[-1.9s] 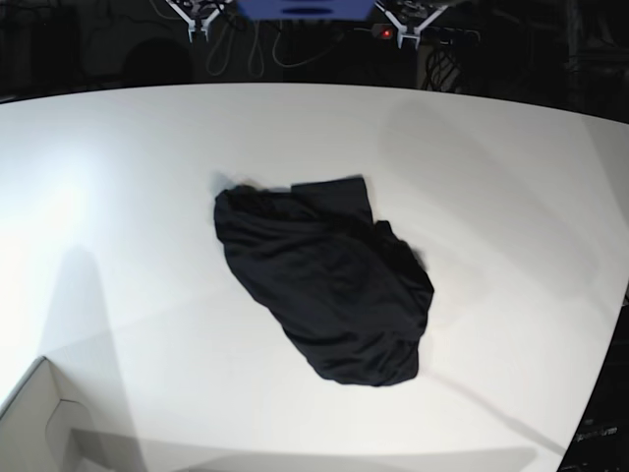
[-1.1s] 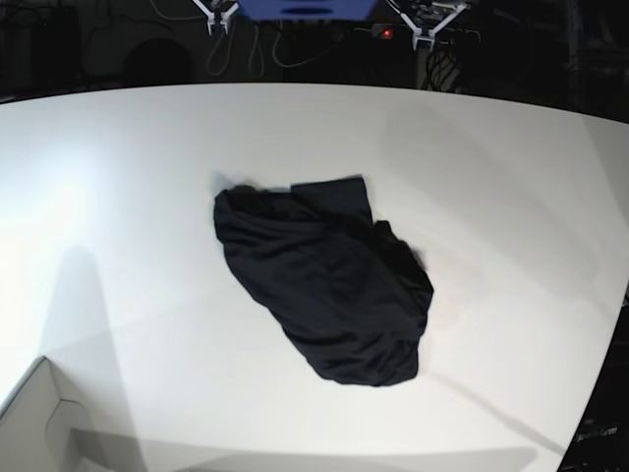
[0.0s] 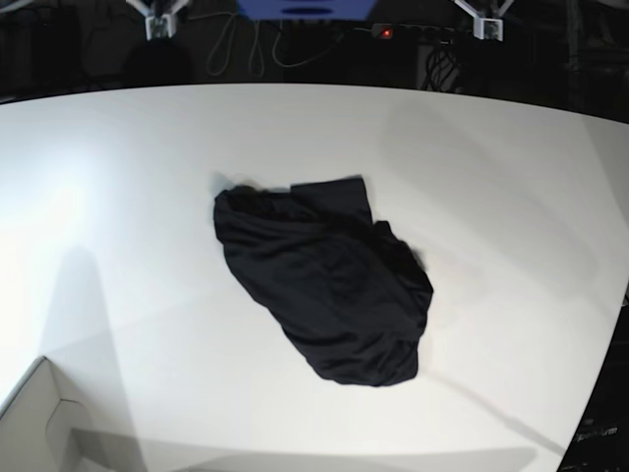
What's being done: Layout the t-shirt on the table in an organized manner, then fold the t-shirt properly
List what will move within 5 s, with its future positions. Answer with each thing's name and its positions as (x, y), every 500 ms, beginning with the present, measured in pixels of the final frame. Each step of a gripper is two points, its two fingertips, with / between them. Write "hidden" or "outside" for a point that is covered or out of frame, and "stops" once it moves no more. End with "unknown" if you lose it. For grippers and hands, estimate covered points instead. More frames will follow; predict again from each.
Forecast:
robot's left gripper: (454, 30)/(454, 30) (490, 89)/(490, 89) (490, 94)/(489, 94) (498, 92)/(481, 92) (498, 90)/(481, 90) (498, 90)/(480, 90) (498, 95)/(480, 95) (498, 99)/(481, 99) (497, 100)/(480, 99) stops
robot's right gripper: (175, 31)/(173, 31) (207, 148)/(205, 148) (328, 209)/(292, 223) (343, 227)/(314, 241) (356, 225)/(327, 239) (336, 250)/(314, 259) (313, 249)/(312, 250) (305, 184)/(303, 185) (304, 160)/(291, 166) (312, 161)/(286, 172) (299, 181)/(296, 183)

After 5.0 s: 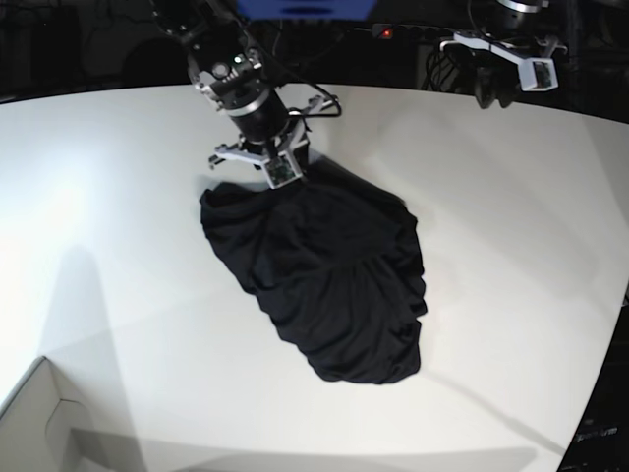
black t-shirt: (322, 268) (330, 271) (285, 288) (264, 290) (257, 285) (257, 277) (254, 269) (252, 262) (278, 247) (287, 241) (286, 241)
robot's left gripper: (497, 104)/(479, 104) (497, 104)/(479, 104) (497, 114)/(479, 114) (495, 182)/(476, 182) (441, 229)/(421, 227) (406, 249)/(380, 249) (361, 250)/(349, 249) (426, 248)/(424, 248) (537, 188)/(535, 189) (524, 173)/(522, 173) (525, 223)/(498, 231)
robot's right gripper: (299, 181)/(296, 183) (207, 288)/(204, 289) (65, 335)/(62, 334) (8, 318)/(6, 317) (10, 266)/(8, 265) (41, 217)/(15, 210) (45, 198)/(19, 192) (56, 196)/(30, 190) (118, 208)/(90, 205) (168, 175)/(139, 175) (178, 147)/(149, 147)

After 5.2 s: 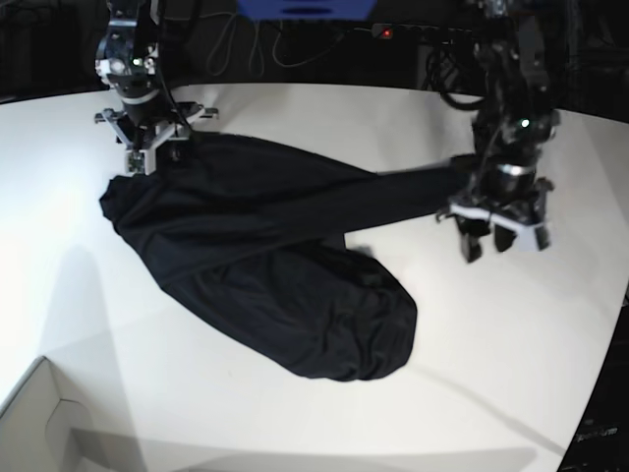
black t-shirt: (286, 241) (291, 237) (295, 235) (317, 231) (357, 218) (368, 207) stops
robot's left gripper: (494, 250)/(466, 257) (403, 252)/(378, 257) (374, 277)/(359, 281) (499, 289)/(497, 289) (599, 247)/(597, 248) (585, 207)/(583, 208) (606, 222)/(583, 237) (562, 288)/(537, 301) (492, 306)/(466, 310) (520, 318)/(520, 318) (539, 295)/(518, 300)
robot's right gripper: (176, 150)/(154, 149) (128, 145)/(126, 144) (123, 144)/(121, 144) (113, 160)/(110, 159) (96, 170)/(93, 170) (133, 168)/(131, 168) (153, 178)/(130, 181) (148, 235)/(121, 240) (160, 224)/(133, 229) (160, 229)/(133, 234) (183, 228)/(155, 235)

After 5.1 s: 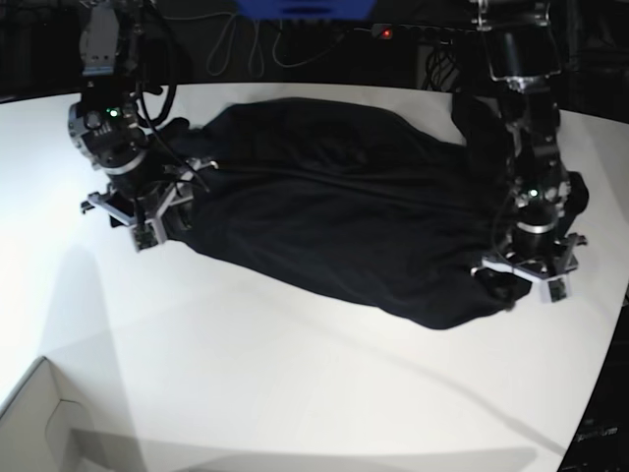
black t-shirt: (370, 205) (370, 205) (365, 200) (363, 195) (366, 194) (366, 194) (366, 194) (366, 194) (380, 207) (388, 221) (394, 234)
robot's left gripper: (535, 298)/(503, 306) (492, 300)/(474, 304) (534, 290)/(533, 291) (517, 202)/(516, 202) (452, 174)/(451, 174) (470, 218)/(432, 206) (503, 286)/(471, 290) (460, 275)/(445, 275) (491, 363)/(490, 363) (551, 462)/(550, 462) (554, 422)/(518, 435)
robot's right gripper: (181, 225)/(154, 232) (177, 205)/(151, 213) (177, 211)/(150, 219) (185, 216)/(158, 223) (185, 215)/(158, 222) (185, 215)/(158, 222) (185, 215)/(157, 223) (185, 215)/(158, 222) (182, 216)/(155, 223) (177, 210)/(151, 218) (178, 198)/(151, 206)

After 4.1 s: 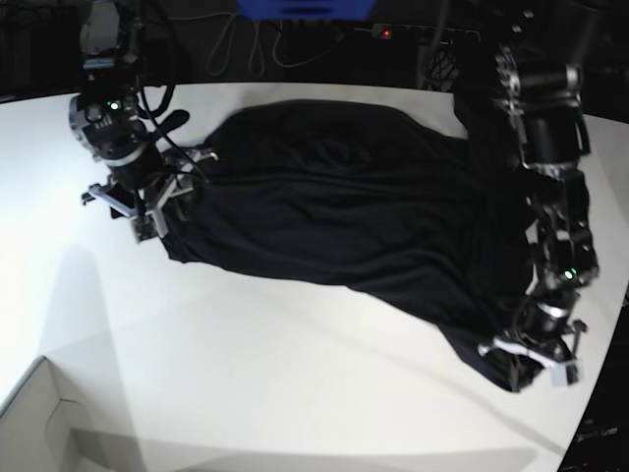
black t-shirt: (384, 211) (390, 225) (396, 238) (404, 248) (417, 245) (430, 237) (440, 231) (441, 229) (441, 229) (439, 230) (429, 234)
robot's left gripper: (513, 386)/(512, 387) (547, 452)/(545, 453) (546, 400)/(510, 409) (546, 251)/(517, 261) (582, 213)/(554, 224) (591, 197)/(562, 208) stops
robot's right gripper: (181, 216)/(154, 223) (178, 202)/(151, 210) (167, 207)/(140, 215) (210, 253)/(173, 264) (208, 261)/(187, 266) (217, 228)/(214, 230) (286, 121)/(282, 125) (251, 179)/(228, 195) (286, 236)/(259, 251) (299, 228)/(297, 230) (292, 303)/(289, 305)

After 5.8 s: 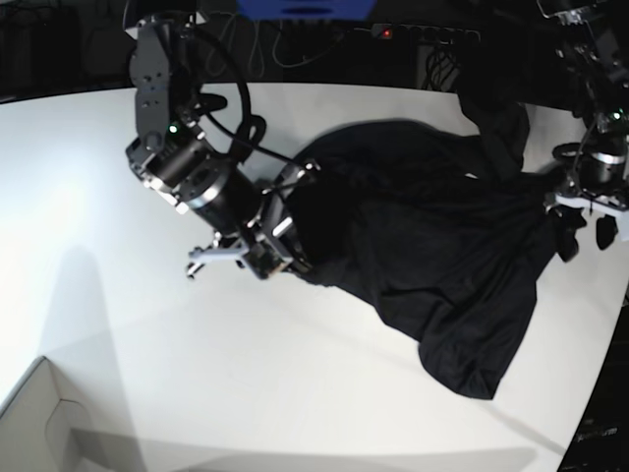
black t-shirt: (427, 233) (427, 224) (438, 213) (438, 213) (435, 212) (434, 212) (432, 211) (432, 211) (432, 211) (425, 220) (420, 226)
robot's left gripper: (596, 247)/(564, 256) (547, 233)/(518, 241) (549, 233)/(520, 241) (549, 233)/(520, 241) (550, 230)/(520, 238) (550, 228)/(520, 235) (550, 228)/(520, 235) (550, 226)/(520, 234) (550, 225)/(520, 234) (552, 215)/(523, 223) (558, 196)/(529, 204)
robot's right gripper: (297, 268)/(295, 271) (341, 198)/(339, 200) (401, 100)/(399, 103) (373, 134)/(353, 166) (380, 212)/(357, 243) (358, 231)/(336, 254) (353, 236)/(344, 245) (366, 224)/(343, 247) (355, 237)/(353, 239) (346, 288)/(343, 291) (307, 383)/(304, 386)

